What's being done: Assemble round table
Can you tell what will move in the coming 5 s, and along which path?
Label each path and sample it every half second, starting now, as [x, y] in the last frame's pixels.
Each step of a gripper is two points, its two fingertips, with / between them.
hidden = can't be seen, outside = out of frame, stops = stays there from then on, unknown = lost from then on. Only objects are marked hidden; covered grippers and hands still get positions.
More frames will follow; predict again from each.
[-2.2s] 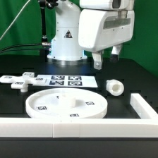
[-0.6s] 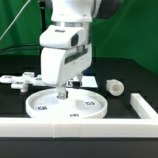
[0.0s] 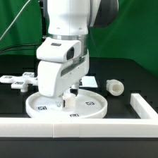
white round tabletop: [67, 105] [69, 106] [73, 106] [81, 107] [96, 109] stops
gripper: [61, 107]/[72, 97] [63, 106]/[70, 99] [63, 106]/[70, 99] [78, 108]/[84, 102] [94, 110]/[98, 103] [93, 111]/[99, 101] [86, 89]/[97, 82] [97, 82]/[112, 77] [96, 81]/[117, 78] [105, 80]/[129, 80] [103, 80]/[127, 80]

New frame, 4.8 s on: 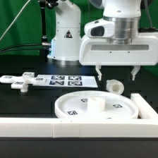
white cylindrical table leg: [115, 87] [115, 87] [115, 87] [115, 87] hidden hidden [114, 71] [116, 74] [115, 72] [113, 66] [113, 70]
gripper: [105, 80]/[129, 80] [104, 82]/[128, 81] [104, 81]/[127, 80] [103, 86]/[125, 85] [105, 90]/[124, 89] [108, 88]/[121, 87] [107, 70]/[121, 69] [108, 77]/[123, 74] [109, 69]/[125, 67] [105, 63]/[122, 61] [104, 62]/[122, 61]

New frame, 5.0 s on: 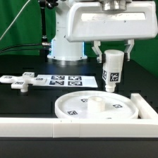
white cylindrical table leg: [113, 70] [105, 73] [103, 76] [101, 79] [99, 82] [100, 84] stops
gripper: [104, 62]/[122, 61] [97, 64]/[114, 64] [92, 69]/[109, 68] [92, 72]/[109, 71] [91, 74]/[108, 73] [91, 78]/[107, 77] [86, 78]/[112, 76] [88, 64]/[115, 63] [89, 66]/[115, 65] [88, 68]/[114, 65] [89, 71]/[114, 68]

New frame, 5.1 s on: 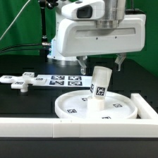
white cylindrical table leg: [100, 85] [100, 85] [99, 84] [98, 84] [99, 85] [97, 85] stops
gripper: [88, 73]/[113, 70] [92, 74]/[108, 72] [92, 74]/[108, 73] [91, 73]/[108, 74] [94, 73]/[107, 76] [95, 73]/[107, 77] [89, 73]/[115, 76] [84, 76]/[112, 75] [86, 78]/[111, 74] [89, 79]/[106, 73] [95, 82]/[103, 74]

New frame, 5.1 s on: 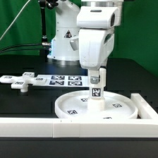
gripper: [96, 82]/[102, 74] [97, 81]/[98, 74] [96, 81]/[98, 75] [92, 80]/[103, 76] [90, 79]/[105, 77] [89, 78]/[106, 79] [92, 77]/[105, 80] [91, 75]/[111, 80] [90, 76]/[117, 77] [88, 78]/[114, 75] [90, 80]/[111, 75]

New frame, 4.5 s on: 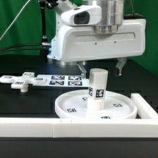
gripper: [88, 78]/[114, 75] [90, 80]/[111, 75] [100, 81]/[110, 74] [102, 82]/[104, 74] [104, 83]/[97, 74] [101, 82]/[96, 76] [98, 82]/[99, 76] [94, 81]/[102, 77] [90, 80]/[105, 78] [89, 79]/[106, 79] [89, 79]/[105, 80]

